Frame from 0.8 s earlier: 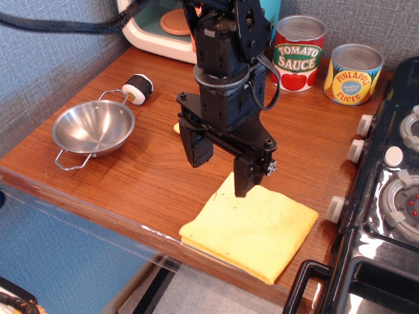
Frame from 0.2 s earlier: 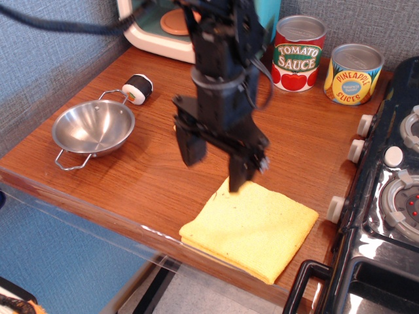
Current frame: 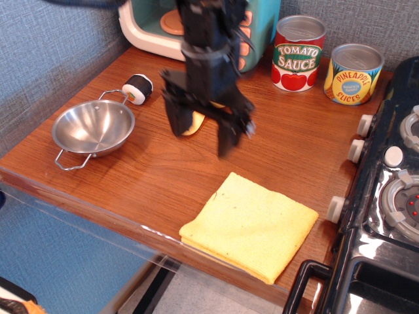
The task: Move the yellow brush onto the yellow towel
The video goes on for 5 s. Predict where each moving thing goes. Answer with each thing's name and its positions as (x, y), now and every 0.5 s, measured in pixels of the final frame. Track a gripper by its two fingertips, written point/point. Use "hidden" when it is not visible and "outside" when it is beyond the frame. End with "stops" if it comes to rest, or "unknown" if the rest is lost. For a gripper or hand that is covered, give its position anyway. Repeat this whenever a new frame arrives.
yellow brush: (203, 110) (203, 110) (203, 110) (204, 111) (206, 116) (215, 126) (244, 159) (273, 192) (261, 205) (246, 221) (244, 226)
black robot gripper: (180, 134)/(224, 155) (158, 111)/(200, 125) (157, 104)/(196, 114) (183, 117)/(216, 129) (190, 122)/(215, 132) (202, 132)/(220, 141) (230, 165)/(252, 177) (259, 198)/(283, 213) (249, 210)/(272, 225) (231, 215)/(259, 233) (223, 212)/(270, 245)

